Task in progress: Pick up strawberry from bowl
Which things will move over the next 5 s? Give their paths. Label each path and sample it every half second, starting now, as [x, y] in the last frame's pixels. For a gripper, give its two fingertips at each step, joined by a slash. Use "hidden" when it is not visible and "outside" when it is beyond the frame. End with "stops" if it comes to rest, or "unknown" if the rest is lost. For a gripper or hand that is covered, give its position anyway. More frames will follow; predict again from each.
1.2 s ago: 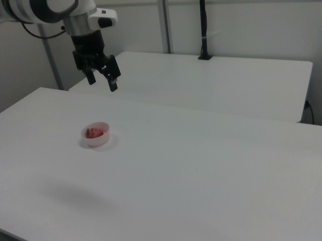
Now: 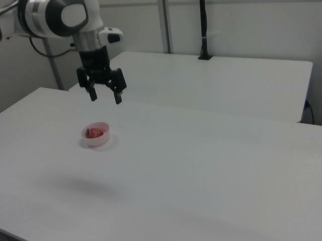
red strawberry: [95, 133] [95, 133] [95, 133] [95, 133] [96, 132] [98, 129] [99, 125] [108, 115] [155, 146] [160, 166] [159, 172]
gripper: [119, 102]/[97, 99] [111, 120]/[93, 118] [95, 130]/[89, 121] [94, 138]/[95, 128] [95, 138]/[96, 128] [98, 140]/[99, 132] [100, 131]/[100, 124] [109, 119]/[106, 113] [164, 148]/[154, 144] [174, 163]/[156, 157] [155, 116]/[135, 108]

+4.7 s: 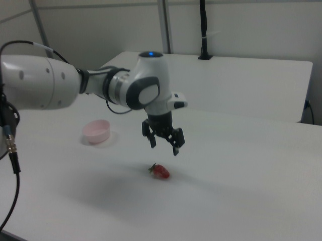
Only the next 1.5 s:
gripper: [176, 156]/[155, 149] [142, 103]/[124, 95] [113, 89]/[93, 83] [113, 92]/[93, 85]

